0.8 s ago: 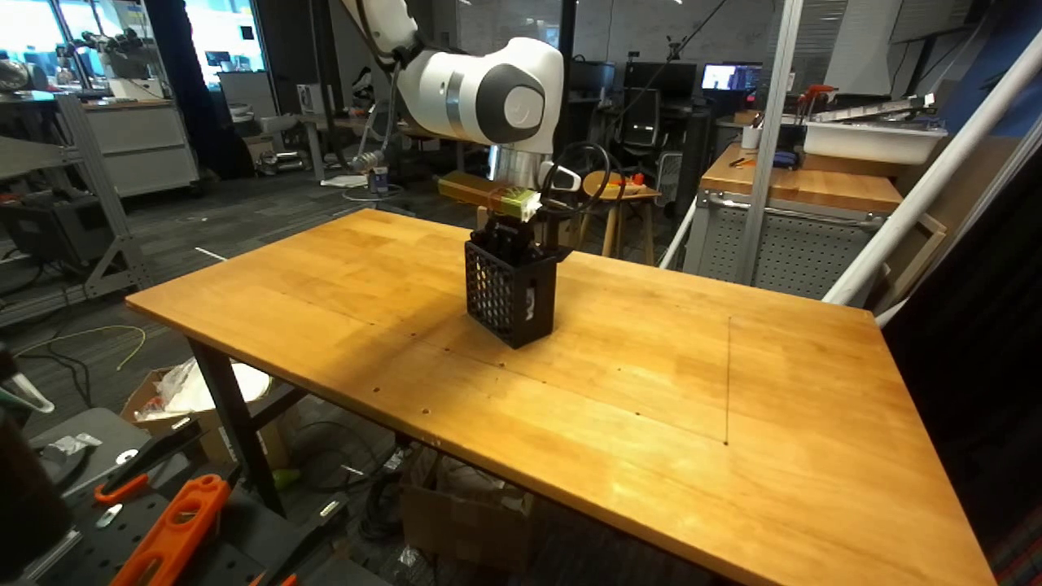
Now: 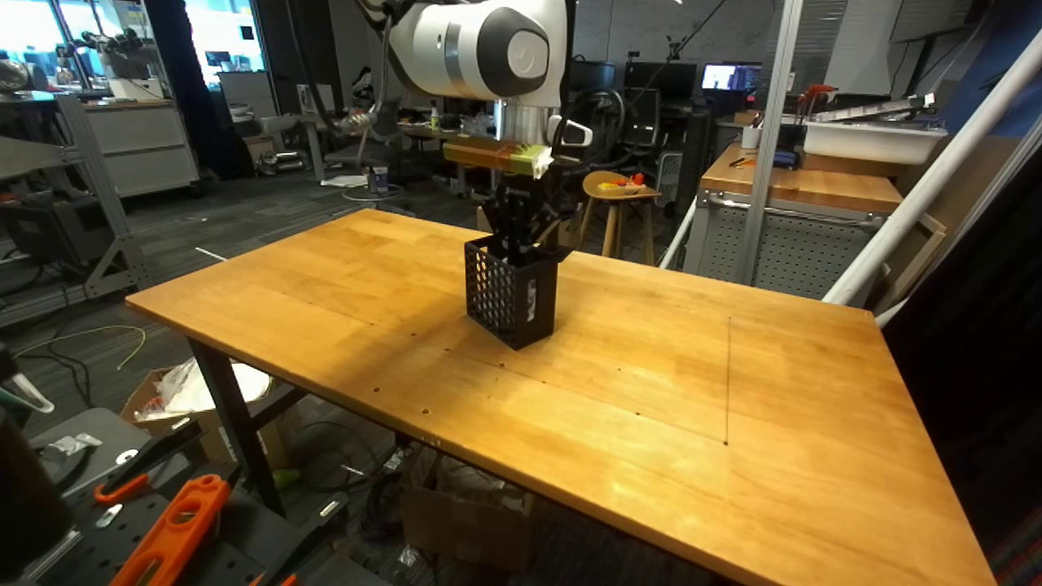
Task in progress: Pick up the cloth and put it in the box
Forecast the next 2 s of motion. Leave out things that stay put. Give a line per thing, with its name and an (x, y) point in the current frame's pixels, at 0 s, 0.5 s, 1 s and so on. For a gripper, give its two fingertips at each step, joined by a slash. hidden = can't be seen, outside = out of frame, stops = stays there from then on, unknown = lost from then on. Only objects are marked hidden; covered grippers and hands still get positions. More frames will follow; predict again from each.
gripper: (520, 269)/(514, 267) (540, 217)/(534, 216) (542, 184)/(536, 184) (528, 170)/(516, 169) (530, 170)/(510, 167)

